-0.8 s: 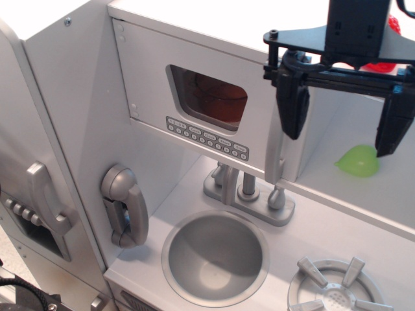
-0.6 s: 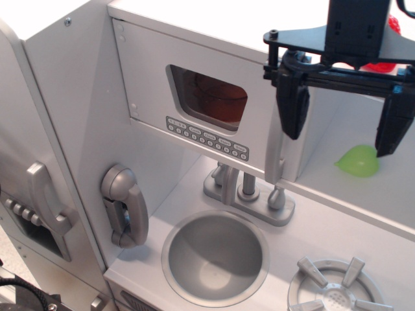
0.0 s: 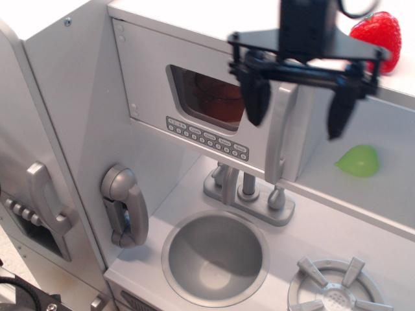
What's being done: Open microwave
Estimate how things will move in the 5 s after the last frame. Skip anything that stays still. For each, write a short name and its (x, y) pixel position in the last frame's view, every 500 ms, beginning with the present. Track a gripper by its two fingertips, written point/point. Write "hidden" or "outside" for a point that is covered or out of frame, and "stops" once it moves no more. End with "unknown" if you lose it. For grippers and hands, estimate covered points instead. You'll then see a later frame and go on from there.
white microwave door: (206, 99) (206, 99) (206, 99) (206, 99) (206, 99) (202, 107) (201, 112) stops
black robot gripper: (256, 125)/(333, 139) (247, 120)/(313, 135) (247, 125)/(308, 141) (253, 129)/(303, 143) (263, 133)/(284, 139) (245, 148)/(265, 154) (230, 156)/(263, 167) (251, 159)/(314, 177) (347, 174)/(411, 201) (337, 157)/(394, 191) (316, 126)/(373, 156)

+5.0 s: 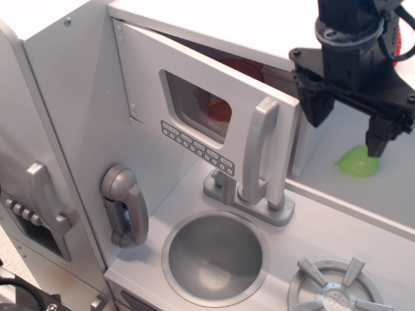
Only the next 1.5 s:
white microwave door: (202, 111) (185, 123) (128, 143) (73, 152)
black robot gripper: (316, 126)/(373, 156) (247, 117)/(296, 144) (145, 121)/(193, 146) (62, 85)/(110, 102)

